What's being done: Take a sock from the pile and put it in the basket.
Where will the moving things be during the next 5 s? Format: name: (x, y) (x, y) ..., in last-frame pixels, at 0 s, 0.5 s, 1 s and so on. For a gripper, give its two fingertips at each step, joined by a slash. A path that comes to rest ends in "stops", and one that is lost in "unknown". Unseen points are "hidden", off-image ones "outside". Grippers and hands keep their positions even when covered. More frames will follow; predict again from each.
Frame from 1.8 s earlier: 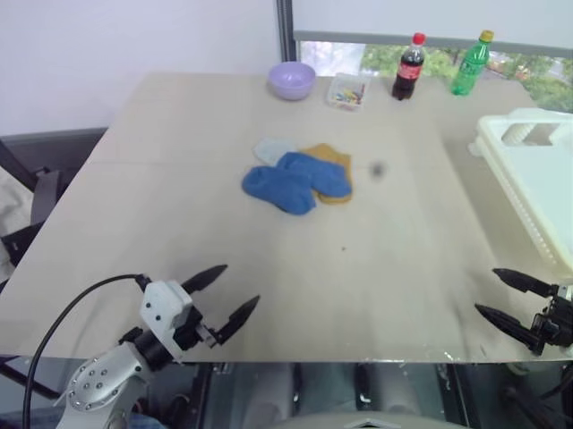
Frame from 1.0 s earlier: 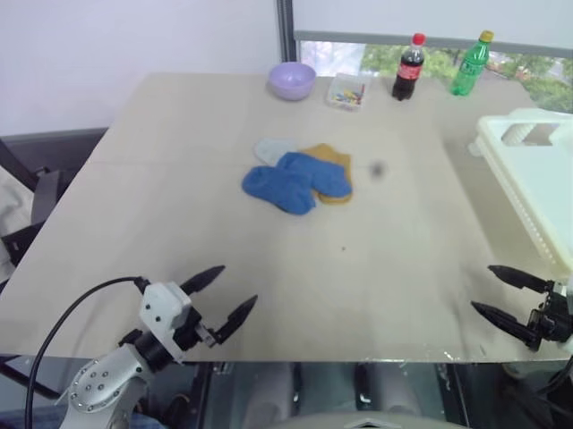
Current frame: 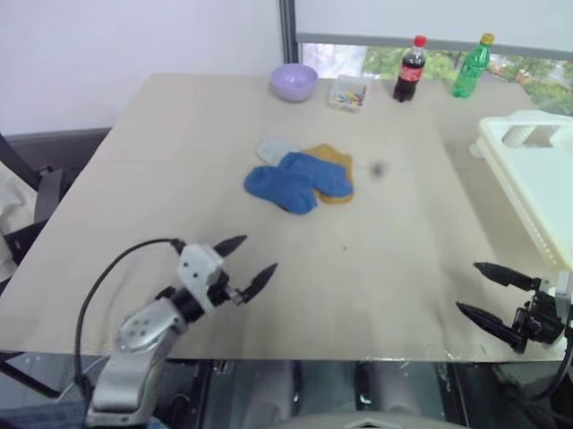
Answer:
blue sock: (279, 189) (279, 189) (280, 189) (290, 205) (332, 239) (356, 257) (356, 260) (359, 260) (371, 271) (366, 259) (363, 256)
left gripper: (247, 235)/(278, 263) (288, 198)/(318, 217) (296, 197)/(310, 205) (310, 215)/(317, 220) (348, 246)/(362, 259) (350, 227)/(367, 243) (330, 209)/(347, 224) (312, 236)/(323, 258) (306, 281)/(317, 306) (311, 231)/(327, 248) (324, 212)/(341, 226)
right gripper: (456, 302)/(473, 264) (442, 290)/(463, 250) (442, 292)/(464, 253) (442, 293)/(464, 254) (436, 292)/(459, 255) (400, 294)/(422, 271) (381, 295)/(392, 287) (395, 286)/(399, 282) (410, 296)/(413, 290) (406, 271)/(406, 258) (396, 257)/(400, 237)

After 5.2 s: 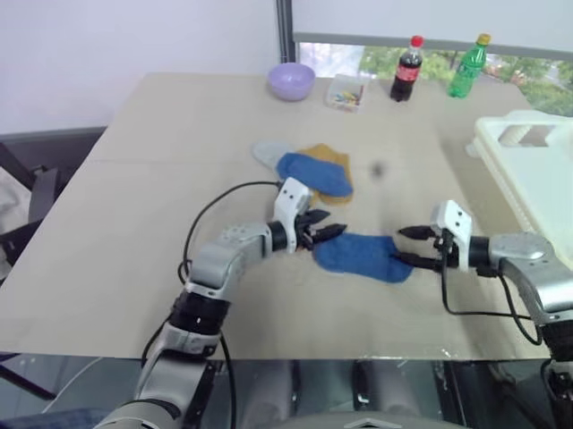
blue sock: (363, 256) (370, 265) (364, 281) (364, 283) stops
blue sock: (316, 174) (316, 174) (316, 174) (316, 174) (316, 174) (316, 174) (316, 174) (316, 173) (325, 177) (370, 216) (383, 235)
left gripper: (330, 213)/(347, 226) (338, 242)/(353, 260) (328, 260)/(340, 279) (326, 233)/(344, 251) (325, 206)/(348, 224) (326, 185)/(354, 201) (331, 183)/(354, 198) (340, 183)/(349, 190) (356, 185)/(360, 190) (403, 220)/(406, 224) (405, 219)/(423, 234)
right gripper: (389, 255)/(397, 231) (377, 254)/(389, 239) (380, 275)/(390, 257) (388, 275)/(403, 252) (397, 275)/(415, 247) (404, 275)/(426, 241) (408, 266)/(434, 232) (413, 260)/(441, 226) (415, 259)/(444, 226) (428, 266)/(457, 235) (438, 269)/(468, 242)

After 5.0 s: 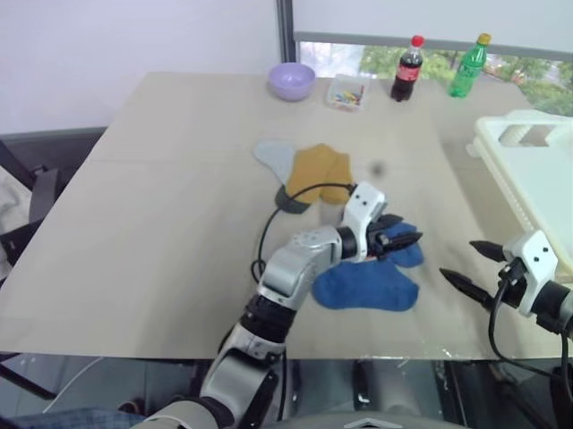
blue sock: (383, 236) (383, 235) (380, 232) (380, 232) (380, 232) (380, 232) (380, 232) (380, 233) (379, 237) (375, 244) (371, 253)
left gripper: (404, 218)/(424, 234) (366, 185)/(384, 195) (351, 198)/(367, 210) (345, 203)/(361, 213) (344, 206)/(356, 211) (342, 208)/(350, 212) (342, 210)/(346, 214) (346, 215)/(351, 218) (343, 222)/(346, 225) (333, 229)/(336, 233) (323, 239)/(327, 242)
right gripper: (439, 269)/(468, 242) (424, 273)/(448, 259) (397, 262)/(404, 258) (407, 261)/(410, 257) (409, 261)/(412, 257) (409, 261)/(411, 257) (409, 261)/(411, 257) (408, 261)/(410, 257) (410, 263)/(413, 260) (413, 266)/(416, 263) (416, 270)/(418, 267)

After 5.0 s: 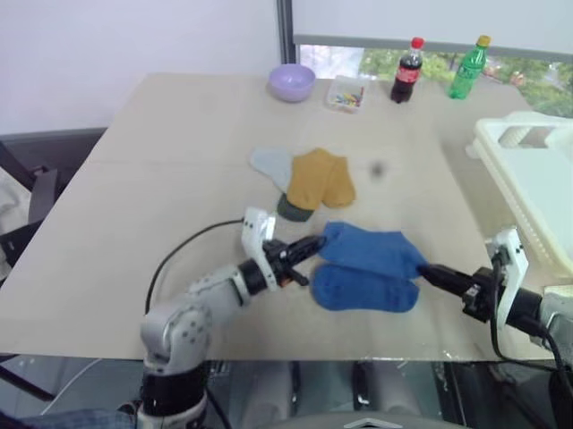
blue sock: (372, 251) (368, 278) (369, 282) (370, 279) (369, 282) (368, 282) (367, 282) (365, 284) (364, 282) (363, 281) (372, 277)
left gripper: (323, 236)/(327, 240) (321, 274)/(324, 277) (322, 282)/(324, 286) (324, 273)/(326, 276) (325, 277)/(328, 280) (325, 278)/(327, 282) (324, 280)/(327, 283) (314, 278)/(322, 282) (290, 270)/(305, 273) (328, 281)/(338, 286) (341, 256)/(344, 258)
right gripper: (416, 269)/(419, 265) (409, 285)/(412, 281) (414, 291)/(417, 288) (414, 293)/(417, 289) (411, 299)/(414, 293) (398, 300)/(400, 282) (386, 302)/(385, 271) (375, 311)/(376, 282) (373, 310)/(374, 282) stops

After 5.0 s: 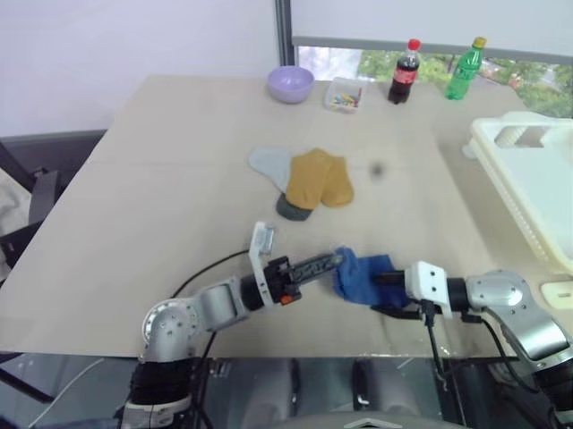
blue sock: (371, 280) (363, 279) (361, 278) (359, 278) (364, 278) (369, 278) (375, 278) stops
blue sock: (372, 277) (363, 277) (361, 276) (359, 276) (364, 276) (369, 276) (375, 276) stops
left gripper: (341, 256)/(344, 258) (353, 249)/(366, 251) (360, 243)/(373, 245) (312, 230)/(331, 233) (324, 245)/(338, 249) (337, 261)/(345, 264) (353, 271)/(355, 273) (363, 266)/(366, 269) (375, 264)/(378, 266) (381, 266)/(383, 269) (379, 269)/(381, 272)
right gripper: (370, 307)/(371, 279) (368, 303)/(370, 274) (366, 302)/(369, 273) (365, 302)/(368, 274) (365, 302)/(368, 274) (365, 302)/(368, 274) (365, 302)/(368, 274) (367, 309)/(378, 265) (390, 303)/(403, 260) (375, 282)/(395, 249) (381, 274)/(398, 262)

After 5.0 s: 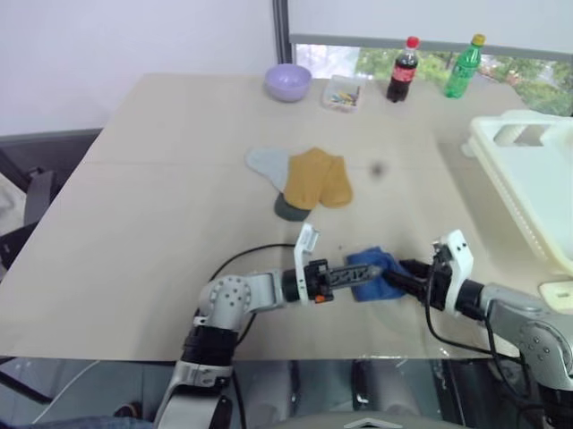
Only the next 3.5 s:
blue sock: (378, 275) (389, 264) (403, 250) (460, 224) (569, 177) (570, 197) (569, 202) (569, 202)
blue sock: (378, 274) (389, 263) (403, 249) (460, 223) (569, 177) (570, 197) (569, 202) (569, 202)
left gripper: (379, 269)/(381, 272) (363, 251)/(375, 268) (343, 228)/(366, 263) (373, 215)/(397, 255) (389, 206)/(410, 251) (386, 201)/(409, 246) (364, 204)/(388, 244) (338, 205)/(364, 240)
right gripper: (381, 274)/(398, 262) (393, 263)/(404, 256) (408, 249)/(414, 245) (466, 223)/(471, 218) outside outside outside (504, 172)/(543, 145)

